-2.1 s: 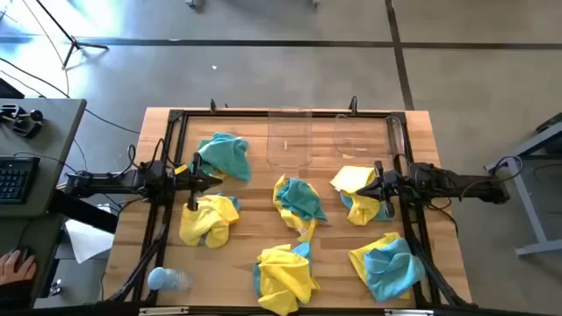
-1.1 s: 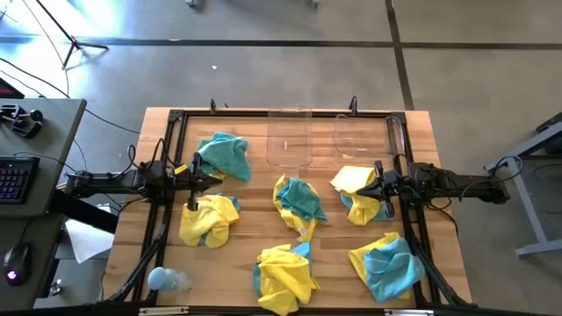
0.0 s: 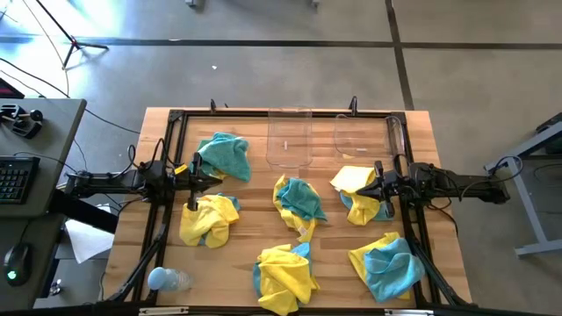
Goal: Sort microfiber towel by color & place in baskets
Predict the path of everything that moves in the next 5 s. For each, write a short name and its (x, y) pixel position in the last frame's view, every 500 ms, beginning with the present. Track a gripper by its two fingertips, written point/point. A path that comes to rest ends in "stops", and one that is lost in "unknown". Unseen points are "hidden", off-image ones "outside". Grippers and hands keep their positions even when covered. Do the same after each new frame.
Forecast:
robot's right gripper: (357, 193)/(357, 193) (357, 193)/(357, 193) (357, 193)/(357, 193) (357, 193)/(357, 193) (356, 191)/(356, 191) (357, 175)/(357, 175) (334, 162)/(334, 162) (313, 171)/(314, 171) (300, 190)/(306, 184) (297, 197)/(304, 191) (295, 193)/(296, 192)

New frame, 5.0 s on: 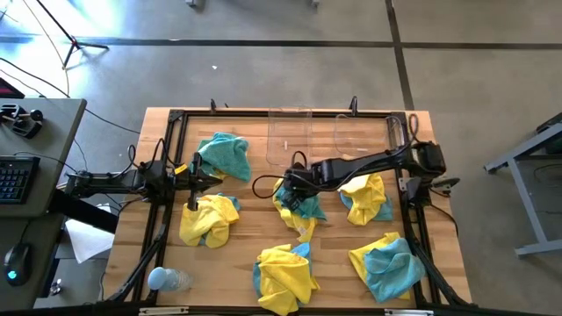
teal microfiber towel: (300, 200) (327, 160) (357, 131) (381, 122) (383, 124) (373, 135) (363, 145) (367, 145) stops
robot's left gripper: (223, 182)/(223, 182) (222, 180)/(222, 180) (221, 171)/(221, 171) (234, 159)/(234, 159) (251, 161)/(251, 161) (240, 173)/(240, 173) (226, 180)/(226, 180) (229, 183)/(229, 183) (222, 188)/(226, 190) (214, 206)/(218, 211) (214, 214)/(214, 220)
robot's right gripper: (295, 193)/(296, 192) (313, 155)/(314, 155) (372, 118)/(372, 118) (388, 112)/(388, 112) (376, 121)/(376, 121) (371, 136)/(372, 136) (360, 134)/(366, 132) (370, 141)/(377, 139) (365, 145)/(371, 144) (363, 148)/(367, 147) (368, 131)/(373, 130)

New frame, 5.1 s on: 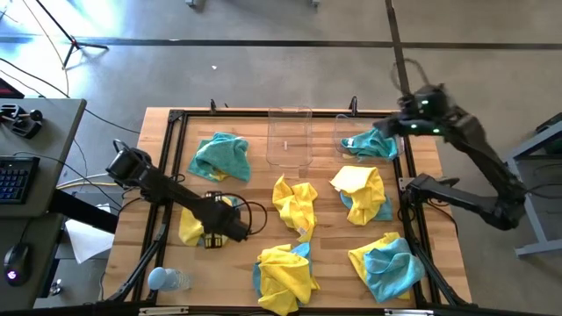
yellow microfiber towel: (206, 220) (206, 220) (206, 220) (206, 220) (206, 220) (206, 220) (206, 220) (207, 215) (234, 189) (278, 153) (290, 139)
robot's left gripper: (213, 218)/(213, 221) (213, 210)/(213, 210) (216, 195)/(216, 195) (207, 195)/(211, 200) (205, 194)/(210, 200) (200, 205)/(205, 210) (200, 208)/(204, 211) (197, 201)/(197, 201) (228, 172)/(228, 172) (275, 141)/(275, 141) (284, 111)/(284, 111)
robot's right gripper: (373, 125)/(377, 124) (395, 127)/(400, 126) (411, 139)/(415, 138) (398, 139)/(401, 137) (359, 162)/(361, 160) (349, 179)/(351, 177) (346, 181)/(349, 180) (336, 208)/(340, 206) (359, 225)/(363, 221) (365, 213)/(368, 208) (371, 200)/(375, 195)

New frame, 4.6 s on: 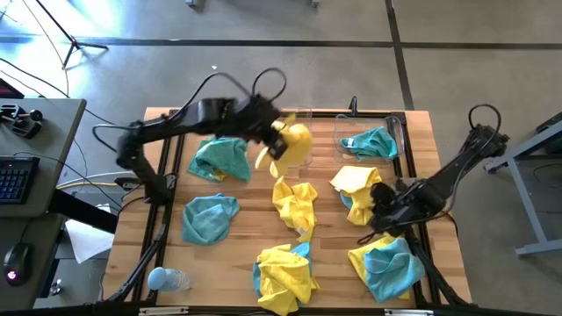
robot's left gripper: (281, 132)/(281, 132) (287, 113)/(287, 113) (292, 128)/(292, 129) (284, 121)/(286, 127) (287, 132)/(288, 137) (285, 143)/(285, 145) (285, 130)/(286, 131) (272, 139)/(272, 141) (282, 142)/(282, 144) (281, 135)/(282, 136) (284, 138)/(285, 140)
robot's right gripper: (369, 207)/(373, 202) (371, 201)/(374, 196) (360, 192)/(364, 189) (342, 187)/(347, 186) (332, 196)/(337, 194) (331, 196)/(336, 194) (332, 196)/(336, 194) (332, 194)/(336, 192) (332, 194)/(336, 192) (332, 193)/(336, 190) (337, 197)/(341, 193)

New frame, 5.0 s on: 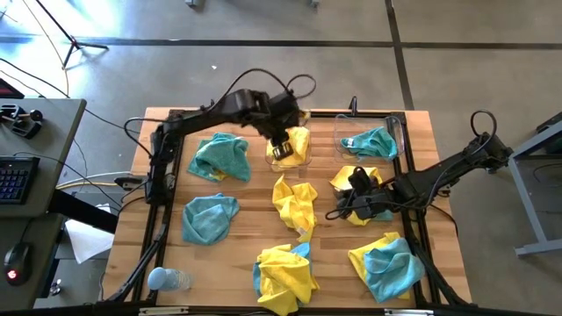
yellow microfiber towel with tag: (295, 206) (295, 206) (295, 206) (295, 206) (295, 206) (295, 206) (295, 206) (292, 187) (287, 162) (283, 138) (285, 139)
robot's left gripper: (284, 138)/(285, 140) (285, 187)/(286, 189) (274, 200)/(274, 200) (248, 192)/(248, 192) (236, 187)/(236, 187) (227, 178)/(227, 178) (213, 175)/(213, 175) (209, 173)/(209, 173) (210, 166)/(210, 166) (210, 155)/(210, 155) (216, 158)/(216, 158)
robot's right gripper: (337, 197)/(341, 193) (338, 198)/(343, 194) (339, 200)/(343, 197) (339, 203)/(343, 200) (314, 205)/(317, 202) (295, 210)/(297, 207) (293, 217)/(297, 210) (290, 205)/(291, 204) (291, 148)/(291, 148) (287, 138)/(287, 138) (287, 150)/(289, 146)

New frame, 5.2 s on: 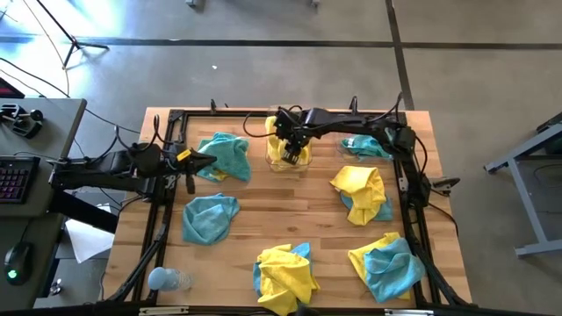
teal microfiber towel: (226, 155) (226, 155) (226, 155) (226, 155) (226, 155) (226, 155) (226, 155) (226, 153) (227, 147) (228, 140) (256, 146)
robot's left gripper: (217, 159)/(217, 159) (218, 159)/(218, 159) (218, 159)/(218, 159) (218, 159)/(218, 159) (218, 159)/(218, 159) (218, 158)/(218, 158) (212, 143)/(217, 149) (209, 146)/(215, 150) (215, 150)/(215, 150) (226, 129)/(226, 129) (249, 130)/(249, 130)
robot's right gripper: (290, 150)/(293, 143) (274, 135)/(277, 128) (279, 149)/(280, 146) (284, 139)/(285, 137) (299, 143)/(303, 139) (311, 179)/(315, 175) (314, 188)/(319, 185) (320, 187)/(325, 183) (326, 185)/(330, 180) (300, 169)/(305, 163) (283, 136)/(287, 125)

